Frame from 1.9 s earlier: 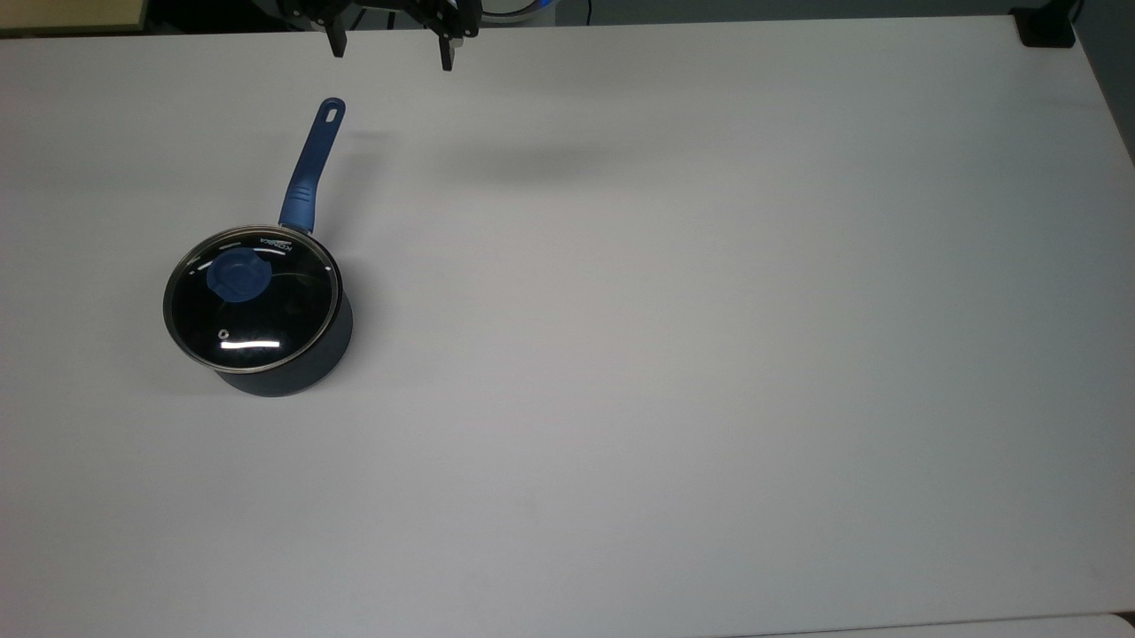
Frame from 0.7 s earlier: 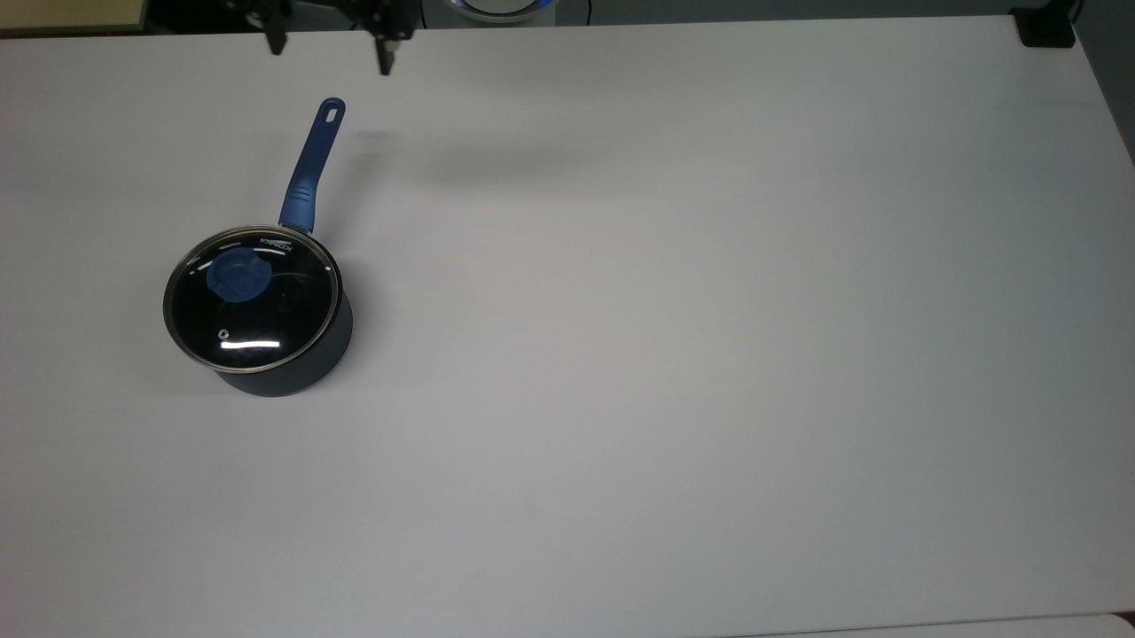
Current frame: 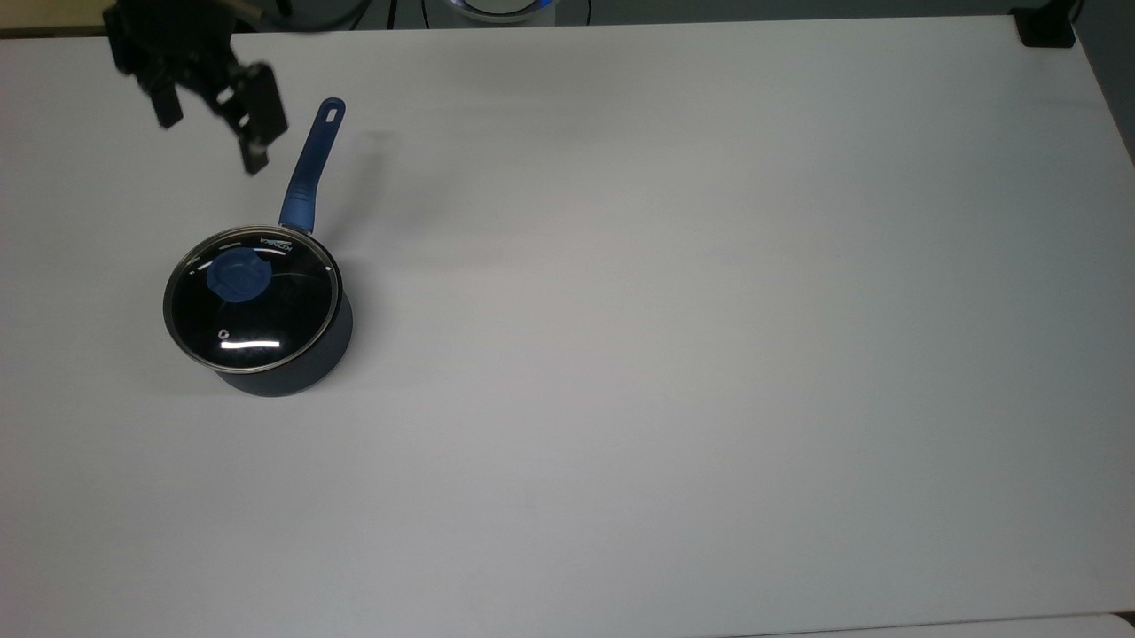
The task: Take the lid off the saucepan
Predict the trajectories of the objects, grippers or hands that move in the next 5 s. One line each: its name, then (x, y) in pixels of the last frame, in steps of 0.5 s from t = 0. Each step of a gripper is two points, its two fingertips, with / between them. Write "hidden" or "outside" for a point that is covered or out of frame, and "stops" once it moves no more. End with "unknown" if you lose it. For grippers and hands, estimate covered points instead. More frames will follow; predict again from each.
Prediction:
gripper: (177, 130)/(254, 171) (156, 177)/(223, 222) (202, 229)/(268, 272) (210, 246)/(271, 288) (241, 269)/(302, 310) (239, 269)/(301, 310) (196, 251)/(258, 296) (198, 252)/(261, 296) (208, 256)/(272, 298) (217, 264)/(281, 304) (223, 268)/(284, 306)

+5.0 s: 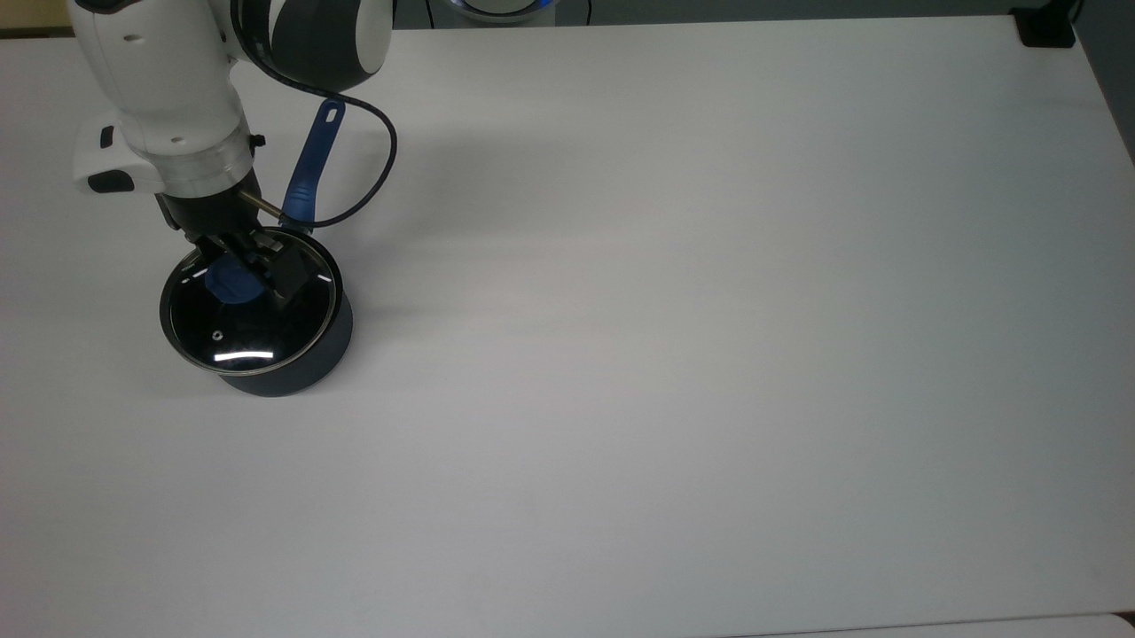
glass lid with blue knob: (248, 301) (260, 308) (264, 310) (248, 294) (238, 277) (257, 273) (330, 258) (388, 257) (422, 257) (492, 282) (515, 295)
gripper: (223, 268)/(284, 306) (233, 276)/(284, 308) (238, 281)/(284, 308) (227, 276)/(274, 301) (210, 250)/(261, 273) (222, 246)/(277, 268) (300, 230)/(358, 249) (357, 229)/(413, 250) (396, 229)/(449, 253) (469, 248)/(518, 275) (501, 269)/(547, 296)

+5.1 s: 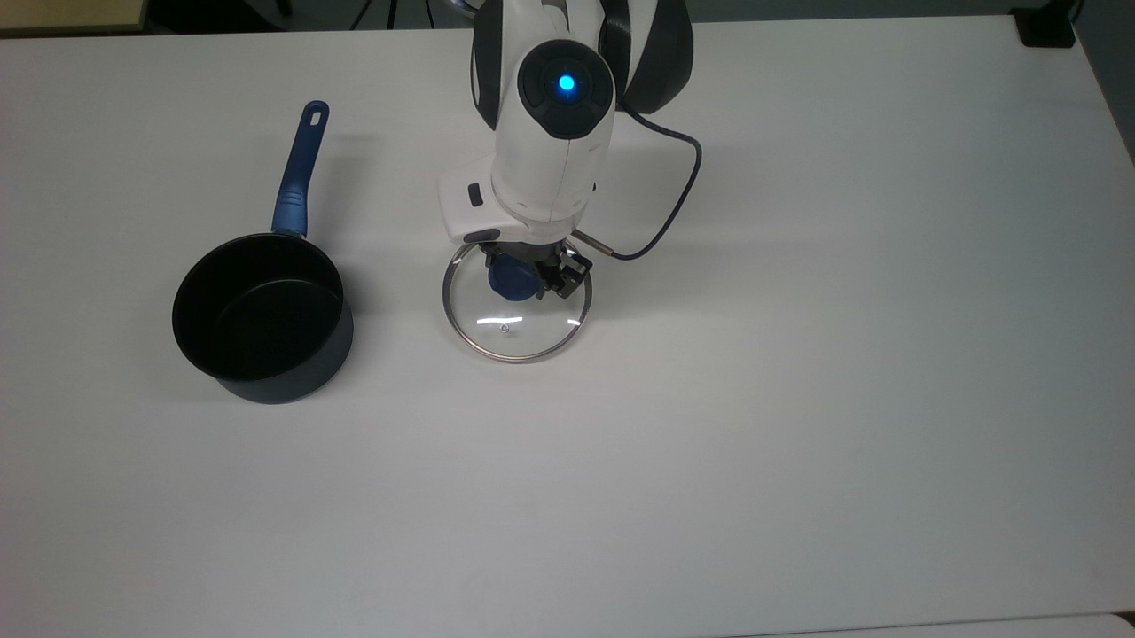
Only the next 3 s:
gripper: (501, 269)/(547, 297) (502, 272)/(547, 299) (502, 272)/(548, 300) (488, 266)/(554, 306) (416, 188)/(496, 218) (292, 64)/(386, 80) (308, 57)/(401, 70)

